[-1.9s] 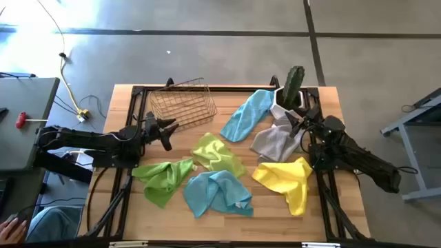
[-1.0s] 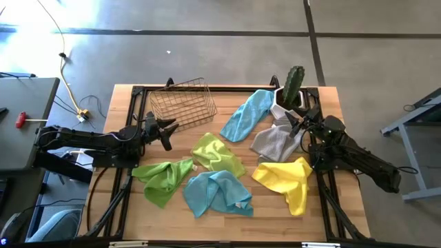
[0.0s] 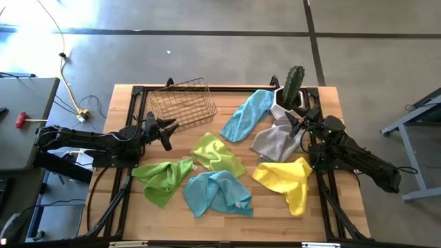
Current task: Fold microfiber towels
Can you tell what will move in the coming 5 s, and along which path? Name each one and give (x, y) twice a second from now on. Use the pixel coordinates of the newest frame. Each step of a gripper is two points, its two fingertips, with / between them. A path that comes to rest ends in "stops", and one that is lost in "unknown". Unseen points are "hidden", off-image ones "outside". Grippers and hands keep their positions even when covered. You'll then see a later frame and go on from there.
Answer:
robot's right gripper: (285, 112)/(289, 107) (285, 112)/(289, 107) (285, 112)/(289, 107) (285, 112)/(289, 107) (290, 104)/(293, 101) (290, 104)/(293, 100) (290, 109)/(291, 104) (289, 108)/(291, 102) (270, 109)/(273, 103) (256, 126)/(259, 119) (258, 145)/(261, 139)

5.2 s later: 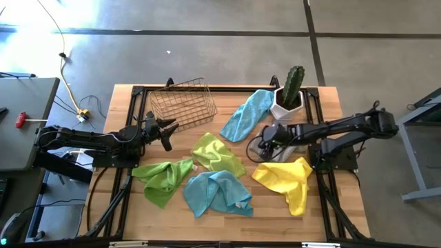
gray towel: (277, 143) (278, 144) (280, 157) (284, 172) stops
yellow towel: (285, 182) (285, 182) (292, 192) (301, 206) stops
robot's left gripper: (177, 120)/(179, 124) (177, 120)/(179, 125) (177, 120)/(179, 125) (177, 120)/(179, 125) (177, 120)/(179, 125) (177, 120)/(179, 125) (177, 121)/(180, 125) (182, 131)/(182, 135) (181, 152)/(179, 156) (179, 173)/(176, 178) (186, 183)/(184, 189)
robot's right gripper: (259, 147)/(262, 141) (268, 150)/(272, 144) (273, 177)/(278, 171) (288, 191)/(292, 184) (264, 174)/(267, 166) (256, 152)/(261, 145) (253, 141)/(259, 135) (252, 136)/(258, 130) (252, 137)/(257, 131) (250, 137)/(255, 131) (249, 140)/(255, 133)

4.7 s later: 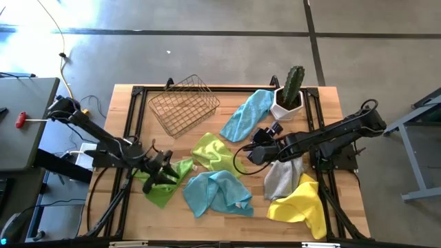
darker green towel: (163, 180) (163, 180) (154, 192) (147, 196) (143, 198) stops
light lime green towel: (217, 156) (217, 156) (217, 156) (217, 156) (217, 156) (217, 156) (216, 158) (205, 162) (194, 165) stops
blue towel with white tag: (217, 194) (217, 194) (217, 194) (217, 194) (217, 194) (217, 194) (215, 196) (194, 194) (172, 190) (170, 186) (170, 185)
robot's left gripper: (180, 179)/(177, 184) (180, 181)/(180, 187) (165, 191)/(166, 196) (141, 208)/(142, 213) (171, 200)/(171, 206) (210, 187)/(210, 193) (208, 188)/(207, 194) (177, 192)/(176, 198) (151, 175)/(151, 181) (142, 169)/(142, 174) (150, 175)/(150, 181)
robot's right gripper: (249, 140)/(255, 133) (249, 140)/(255, 133) (247, 140)/(253, 133) (242, 135)/(247, 129) (240, 137)/(244, 131) (238, 151)/(242, 144) (238, 152)/(241, 145) (237, 152)/(240, 144) (229, 151)/(233, 144) (234, 129)/(239, 123) (241, 121)/(247, 117)

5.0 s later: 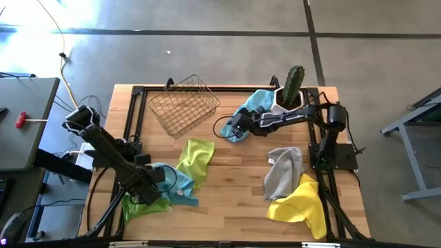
light lime green towel: (194, 164) (194, 164) (194, 164) (194, 164) (194, 164) (194, 164) (194, 164) (194, 164) (194, 164) (193, 166) (188, 176)
blue towel with white tag: (170, 185) (169, 185) (169, 185) (169, 185) (169, 185) (169, 185) (169, 185) (169, 185) (168, 185) (167, 186) (159, 190)
bright sky blue towel: (247, 116) (252, 134) (260, 152) (279, 154) (284, 153) (283, 152) (278, 147) stops
robot's left gripper: (150, 175)/(150, 181) (169, 172)/(169, 179) (173, 171)/(173, 177) (174, 171)/(174, 177) (177, 168)/(177, 174) (178, 169)/(178, 175) (178, 169)/(179, 175) (179, 169)/(179, 175) (194, 171)/(195, 177) (180, 185)/(181, 190) (160, 197)/(160, 203)
robot's right gripper: (241, 121)/(247, 117) (242, 143)/(246, 137) (261, 167)/(264, 160) (293, 162)/(298, 156) (297, 155)/(303, 149) (293, 151)/(298, 146) (276, 146)/(282, 141) (260, 141)/(266, 136) (238, 152)/(243, 145) (237, 153)/(241, 147) (256, 155)/(261, 149)

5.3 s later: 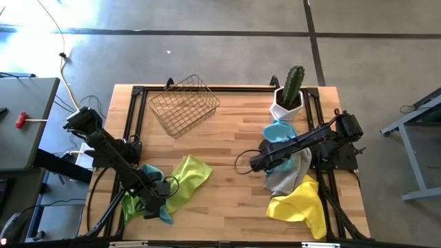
light lime green towel: (185, 182) (185, 182) (189, 181) (189, 181) (189, 181) (189, 181) (192, 179) (199, 176) (207, 172) (214, 168) (214, 168)
blue towel with white tag: (154, 192) (154, 192) (157, 193) (158, 193) (158, 193) (158, 193) (159, 193) (162, 192) stops
robot's left gripper: (161, 196)/(161, 202) (162, 196)/(161, 202) (172, 199)/(171, 205) (177, 196)/(177, 202) (178, 196)/(178, 202) (180, 196)/(179, 203) (181, 196)/(180, 203) (197, 183)/(197, 189) (215, 171)/(216, 177) (217, 183)/(216, 189) (214, 186)/(214, 192)
robot's right gripper: (277, 156)/(282, 150) (291, 155)/(297, 149) (236, 166)/(238, 158) (222, 172)/(222, 163) (214, 176)/(212, 168) (212, 171)/(211, 167) (213, 170)/(213, 170) (223, 166)/(223, 166) (227, 162)/(227, 162) (230, 149)/(230, 149) (232, 146)/(232, 146)

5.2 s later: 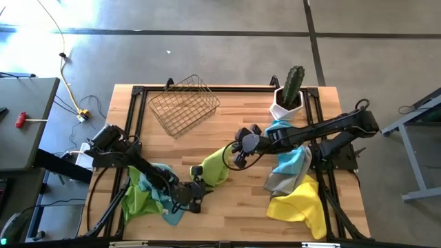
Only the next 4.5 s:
light lime green towel: (214, 168) (214, 168) (214, 168) (216, 167) (217, 167) (218, 168) (220, 174) (217, 157) (218, 142) (218, 146)
robot's left gripper: (214, 188)/(214, 190) (213, 189)/(212, 198) (211, 181)/(211, 190) (212, 180)/(212, 188) (212, 180)/(212, 183) (210, 191)/(210, 191) (205, 182)/(205, 182) (196, 143)/(196, 143) (196, 120)/(196, 120) (202, 168)/(202, 168)
robot's right gripper: (233, 146)/(233, 146) (233, 146)/(233, 146) (233, 146)/(233, 146) (234, 146)/(234, 146) (234, 146)/(234, 146) (240, 148)/(240, 148) (242, 154)/(242, 154) (246, 131)/(246, 131) (254, 106)/(254, 106) (241, 161)/(241, 161)

